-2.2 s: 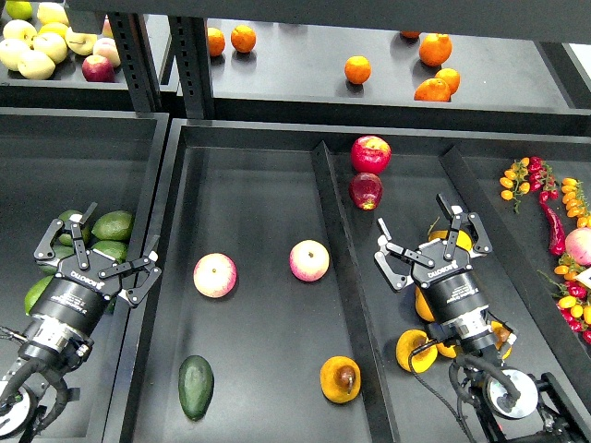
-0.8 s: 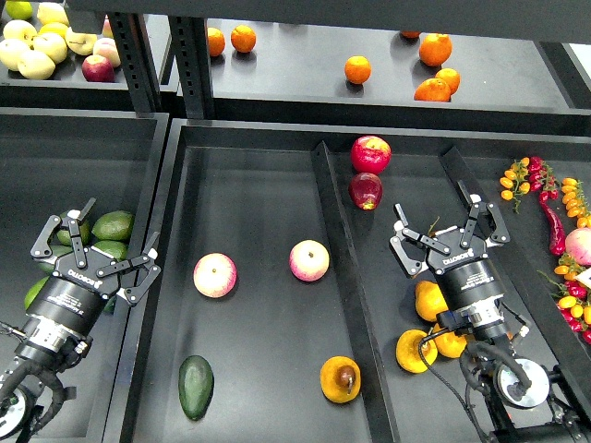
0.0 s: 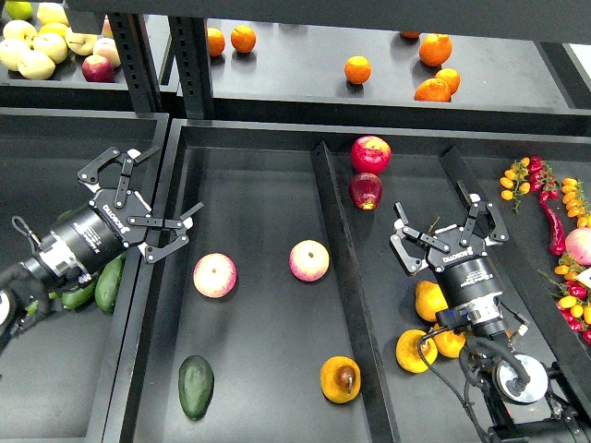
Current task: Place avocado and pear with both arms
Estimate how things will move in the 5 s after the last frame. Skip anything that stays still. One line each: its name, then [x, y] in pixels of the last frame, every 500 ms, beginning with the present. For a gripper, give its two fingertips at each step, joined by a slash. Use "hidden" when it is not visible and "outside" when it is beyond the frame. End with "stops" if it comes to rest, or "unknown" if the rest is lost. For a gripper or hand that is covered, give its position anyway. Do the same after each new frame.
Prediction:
dark green avocado: [196, 387] [196, 387] [196, 387] [196, 387] [196, 387] [196, 387] [196, 387] [198, 386] [207, 382] [206, 368] [201, 333]
robot's left gripper: [164, 153]/[201, 206] [187, 182]/[185, 241] [226, 278]/[188, 317] [226, 319]/[181, 345] [219, 347]/[172, 368] [208, 352]/[161, 372] [212, 360]/[165, 381] [216, 364]/[171, 384] [215, 374]/[191, 384] [211, 358]/[191, 367] [225, 333]/[204, 342]
robot's right gripper: [454, 192]/[400, 210] [456, 176]/[403, 193] [462, 169]/[410, 184] [463, 170]/[411, 184] [465, 176]/[413, 188] stops

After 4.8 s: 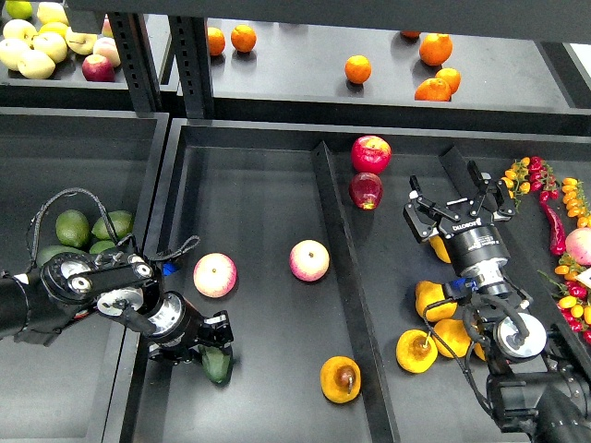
dark green avocado: [214, 359] [182, 296] [85, 288] [71, 302] [78, 315] [86, 328] stops
robot's left gripper: [220, 348]/[199, 357] [194, 290]/[174, 301] [86, 279]/[63, 294] [72, 287]/[48, 305] [82, 284]/[43, 313] [81, 281]/[38, 313] [89, 278]/[46, 310] [98, 270]/[56, 303] [108, 268]/[68, 301] [121, 270]/[82, 303] [121, 272]/[82, 304]
robot's right gripper: [467, 174]/[415, 186] [466, 175]/[414, 187] [466, 172]/[414, 185] [467, 171]/[415, 184] [467, 171]/[415, 183] [447, 169]/[396, 186] [403, 203]/[389, 255] [371, 277]/[389, 323] [353, 304]/[384, 342] [343, 315]/[376, 349] [336, 322]/[370, 357]

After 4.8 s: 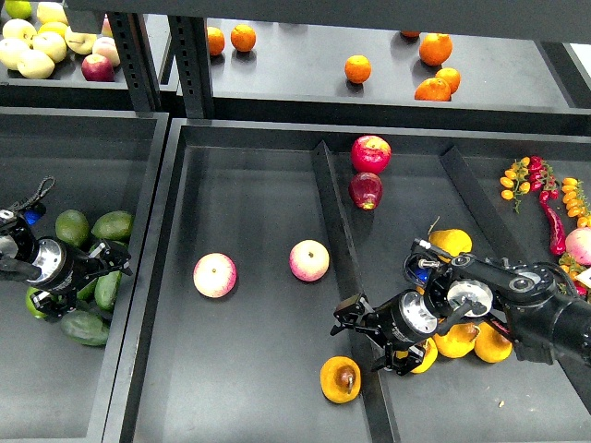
yellow pear with brown top: [340, 379] [340, 379] [340, 379] [340, 379] [337, 378] [335, 372] [325, 353] [341, 307] [379, 297] [441, 312] [462, 323]
robot's right gripper: [338, 321]/[373, 355] [333, 324]/[367, 359] [338, 342]/[373, 376] [331, 340]/[363, 373] [335, 350]/[354, 370] [348, 354]/[352, 358] [342, 337]/[343, 339] [337, 275]/[338, 277] [410, 282]/[411, 284] [467, 290]/[468, 292] [487, 321]/[488, 324]

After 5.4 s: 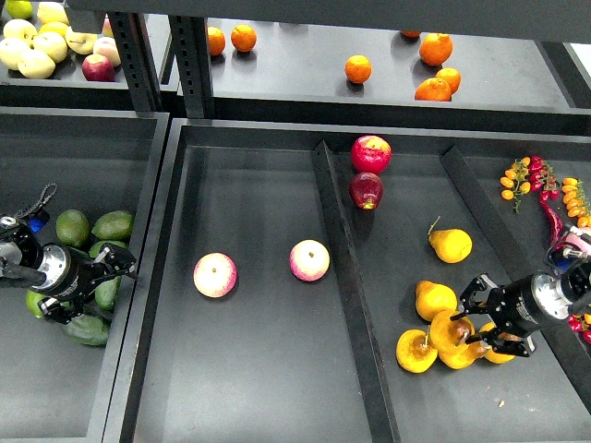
yellow pear with brown top: [452, 331] [438, 302] [418, 292] [406, 295] [405, 302] [406, 307] [410, 306] [406, 308] stops
robot's left gripper: [128, 276]/[90, 310] [131, 275]/[93, 309] [130, 276]/[92, 310] [131, 276]/[93, 310] [132, 277]/[94, 311] [132, 277]/[94, 311] [131, 276]/[93, 310] [131, 274]/[94, 308] [133, 252]/[101, 290] [147, 175]/[139, 225] [153, 141]/[171, 192]
robot's right gripper: [471, 318]/[472, 320] [459, 287]/[460, 289] [426, 280]/[427, 282] [426, 284]/[427, 286] [424, 293]/[425, 296] [422, 294]/[426, 303] [427, 285]/[435, 307] [429, 277]/[441, 310] [439, 247]/[449, 292] [453, 217]/[443, 262] [435, 178]/[402, 213]

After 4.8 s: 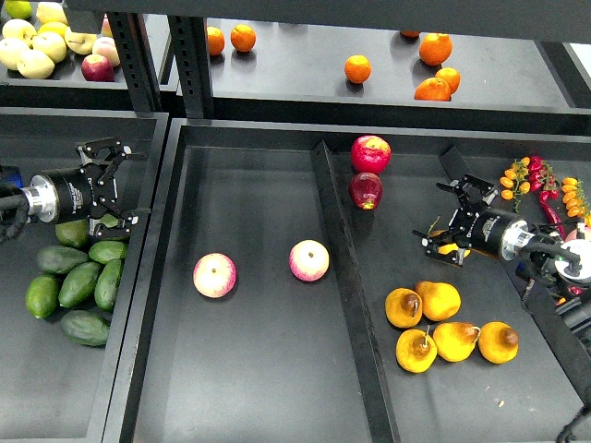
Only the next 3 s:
robot's left gripper: [141, 161]/[145, 213] [166, 114]/[199, 161] [112, 84]/[166, 116] [106, 120]/[160, 152] [114, 143]/[170, 176] [132, 168]/[186, 203] [134, 167]/[188, 202]
robot's right gripper: [448, 191]/[425, 232] [409, 164]/[369, 188] [449, 139]/[401, 154] [471, 158]/[421, 165] [474, 164]/[419, 173] [470, 185]/[416, 197] [470, 179]/[414, 191]

